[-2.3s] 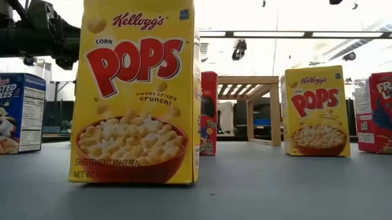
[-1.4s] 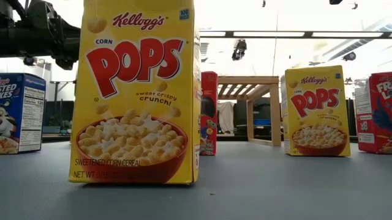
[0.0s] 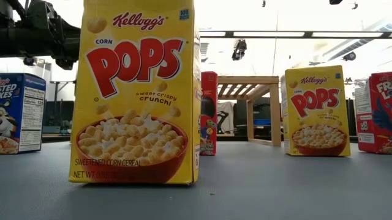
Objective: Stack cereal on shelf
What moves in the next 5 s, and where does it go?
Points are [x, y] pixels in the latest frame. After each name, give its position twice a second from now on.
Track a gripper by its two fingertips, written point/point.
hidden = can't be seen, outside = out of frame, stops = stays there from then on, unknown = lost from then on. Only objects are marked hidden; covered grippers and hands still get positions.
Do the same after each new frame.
robot's right gripper: outside outside outside outside outside [312, 32]/[312, 32] [353, 43]/[352, 46] [347, 59]/[342, 69] [350, 69]/[343, 78] [354, 68]/[345, 78] [354, 66]/[344, 79]

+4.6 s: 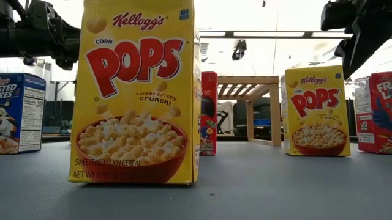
robot's right gripper: [354, 68]/[345, 79] [355, 65]/[345, 80] [354, 64]/[344, 79] outside outside outside outside outside outside outside outside

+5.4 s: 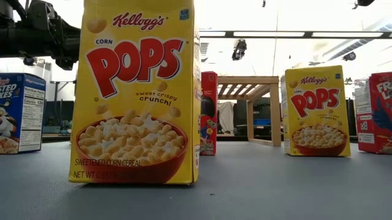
robot's right gripper: outside outside [339, 8]/[325, 39] [362, 51]/[347, 74] [381, 62]/[360, 84] outside/[374, 89] outside/[378, 87] outside/[376, 94] outside/[378, 96] outside/[379, 90] outside/[377, 86]

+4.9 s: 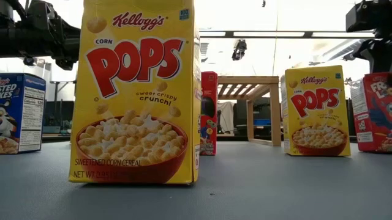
red Froot Loops cereal box: [383, 112] [373, 89] [347, 43] [338, 98] [337, 115] stops
robot's right gripper: outside/[378, 88] [378, 60]/[363, 68] [341, 9]/[330, 20] outside outside/[292, 2] [324, 44]/[316, 48] [348, 61]/[337, 67] [348, 73]/[335, 78] [346, 87]/[334, 89] [346, 74]/[334, 79] [350, 74]/[334, 80]

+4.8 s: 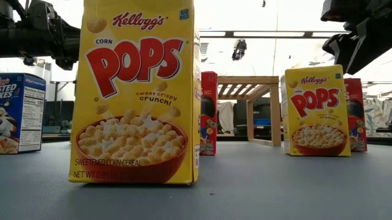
red Froot Loops cereal box: [338, 115] [338, 115] [338, 115] [338, 115] [338, 115] [337, 114] [331, 98] [303, 53] [271, 23] [250, 33] [230, 42]
robot's right gripper: [349, 74]/[336, 79] [350, 66]/[330, 76] [344, 75]/[328, 82] [345, 87]/[328, 91] [345, 95]/[332, 96] [343, 94]/[335, 95] [340, 80]/[332, 82] [316, 26]/[310, 31] outside/[267, 5] [245, 27]/[244, 31] [242, 30]/[241, 34]

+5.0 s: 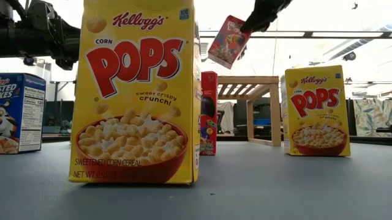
red Froot Loops cereal box: [230, 42] [235, 46] [236, 62] [243, 64] stops
robot's right gripper: [242, 30]/[241, 34] [245, 36]/[244, 39] [246, 51]/[245, 52] [250, 55]/[249, 56] [248, 60]/[248, 60] [248, 59]/[247, 59] [248, 59]/[247, 60] [245, 58]/[245, 59] [250, 60]/[249, 61] [251, 59]/[251, 60] [247, 65]/[247, 66]

